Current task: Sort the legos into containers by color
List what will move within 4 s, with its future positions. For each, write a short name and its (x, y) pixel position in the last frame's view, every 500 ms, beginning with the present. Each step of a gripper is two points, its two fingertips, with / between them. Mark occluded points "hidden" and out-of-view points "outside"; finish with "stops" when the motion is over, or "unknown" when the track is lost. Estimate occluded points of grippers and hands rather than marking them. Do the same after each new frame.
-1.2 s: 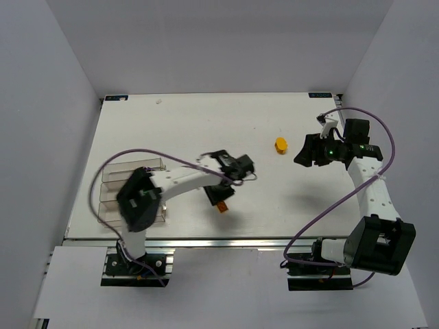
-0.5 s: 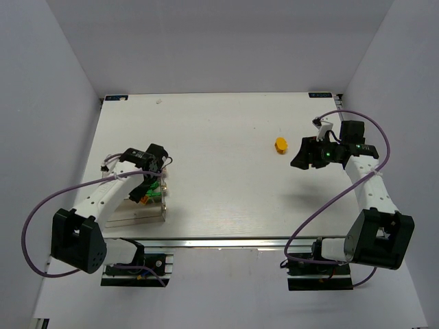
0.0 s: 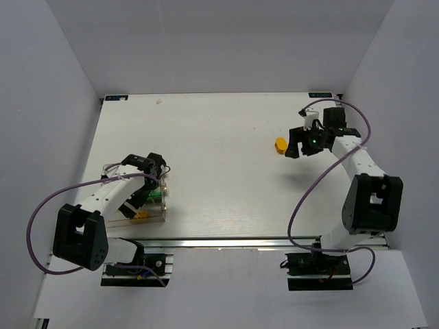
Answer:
yellow-orange rounded lego brick: (281, 145) (281, 145) (280, 146) (247, 161) (179, 186) (153, 200) (151, 207) (152, 213) (152, 213)
robot's left gripper: (125, 216)/(137, 199) (140, 192)/(155, 173) (142, 188)/(157, 172) (156, 170)/(170, 164) (164, 157)/(175, 158) (157, 158)/(168, 162) (155, 163)/(165, 166) (161, 160)/(169, 163) (180, 165)/(190, 165)
robot's right gripper: (286, 154)/(301, 150) (273, 140)/(290, 135) (275, 145)/(286, 142) (244, 151)/(247, 146) (174, 188)/(172, 181) (145, 205)/(146, 197) (146, 204)/(149, 194) (152, 190)/(156, 176) (235, 133)/(250, 123)

